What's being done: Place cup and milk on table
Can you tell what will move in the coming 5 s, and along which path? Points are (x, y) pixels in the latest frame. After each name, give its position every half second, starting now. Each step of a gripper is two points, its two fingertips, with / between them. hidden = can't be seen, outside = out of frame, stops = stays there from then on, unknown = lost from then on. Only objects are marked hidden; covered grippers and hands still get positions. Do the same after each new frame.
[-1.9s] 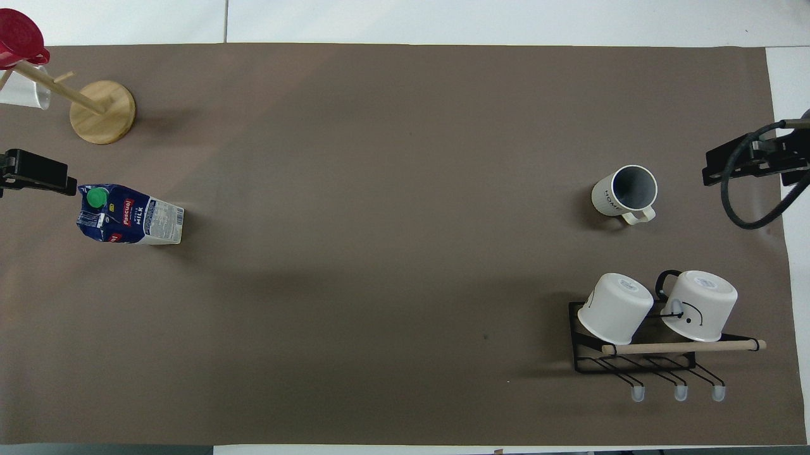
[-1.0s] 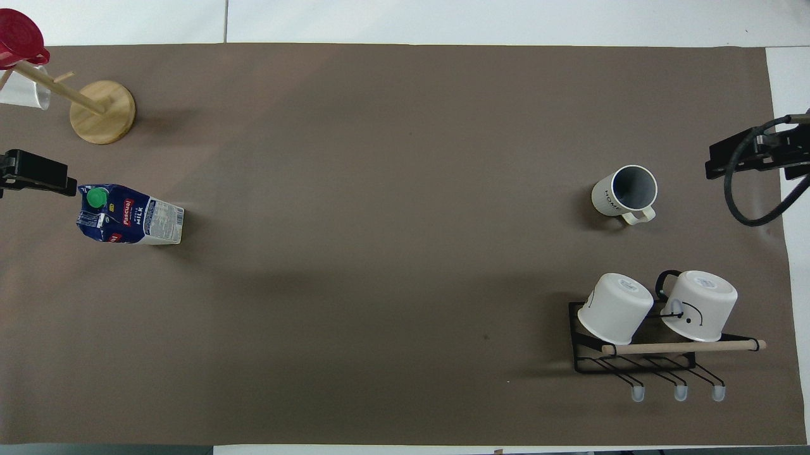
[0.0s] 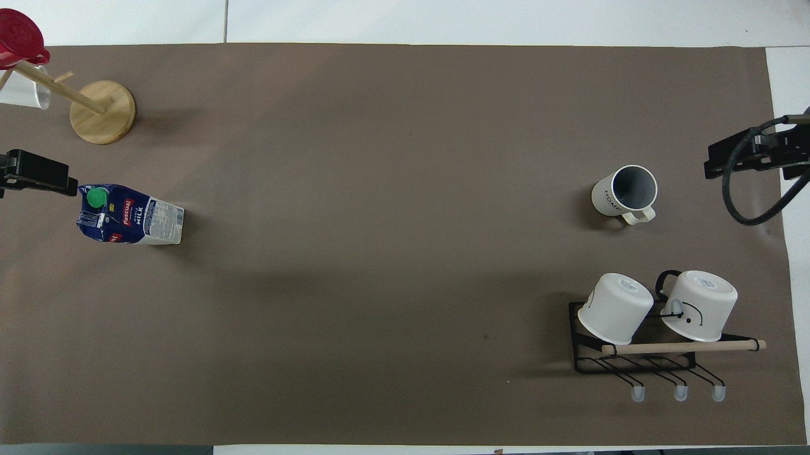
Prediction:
white mug with dark interior: (624, 193) (624, 193) (624, 193) (624, 193) (624, 193) (624, 193) (619, 181) (525, 177) (464, 201) (457, 212) (459, 216)
robot's left gripper: (68, 186)/outside (68, 187)/outside (67, 188)/outside (71, 197)/(4, 200) (71, 199)/(4, 203) (82, 184)/(18, 188) (110, 190)/(53, 192) (125, 200)/(71, 202) (125, 203)/(72, 205) (119, 204)/(87, 206) (105, 194)/(82, 197)
robot's right gripper: (785, 171)/(711, 170) (773, 160)/(705, 161) (719, 144)/(665, 151) (679, 171)/(634, 184) (665, 182)/(630, 192) (650, 183)/(644, 185) (646, 176)/(645, 177) (554, 167)/(552, 167) (484, 195)/(482, 196) (479, 206)/(477, 206) (486, 207)/(471, 211)

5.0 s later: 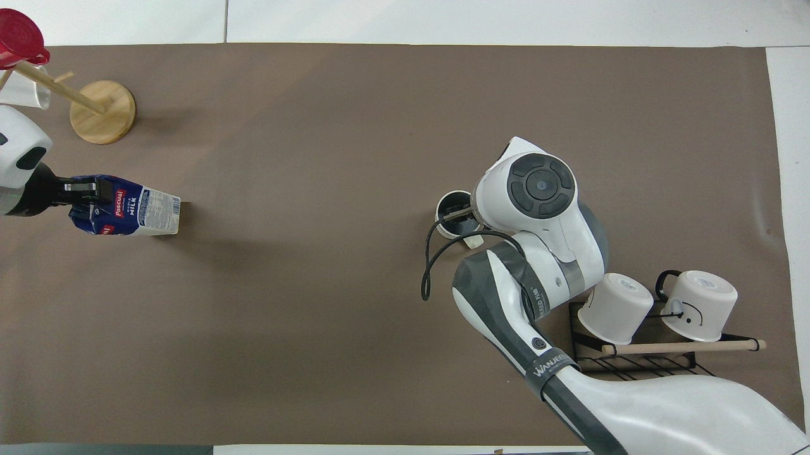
blue milk carton with green cap: (125, 207) (187, 197) (304, 203) hidden hidden hidden hidden hidden hidden hidden (401, 220)
robot's left gripper: (106, 195)/(83, 198) (157, 177)/(132, 181) (314, 188)/(290, 193) (385, 204)/(363, 209) (406, 213)/(384, 217) (413, 214)/(391, 219) (412, 214)/(390, 219) (410, 215)/(388, 220) (407, 215)/(386, 220) (415, 213)/(376, 221) (407, 193)/(351, 209)
robot's right gripper: (485, 207)/(472, 211) (565, 169)/(510, 175) (703, 177)/(637, 171) (794, 195)/(717, 185) (788, 194)/(713, 188) (789, 193)/(713, 190) (794, 189)/(717, 186) (791, 189)/(714, 186) stops

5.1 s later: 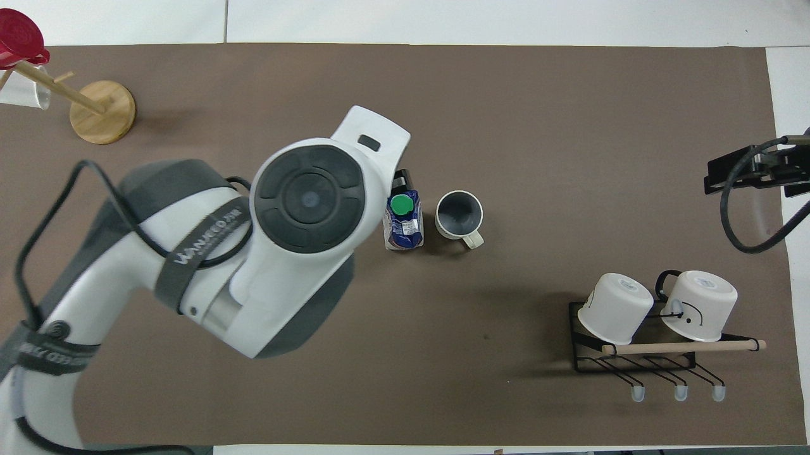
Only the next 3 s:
robot's left gripper: (382, 183)/(325, 202) (233, 177)/(170, 186) (108, 170)/(45, 175) (63, 182)/outside (58, 182)/outside (62, 190)/outside (57, 193)/outside

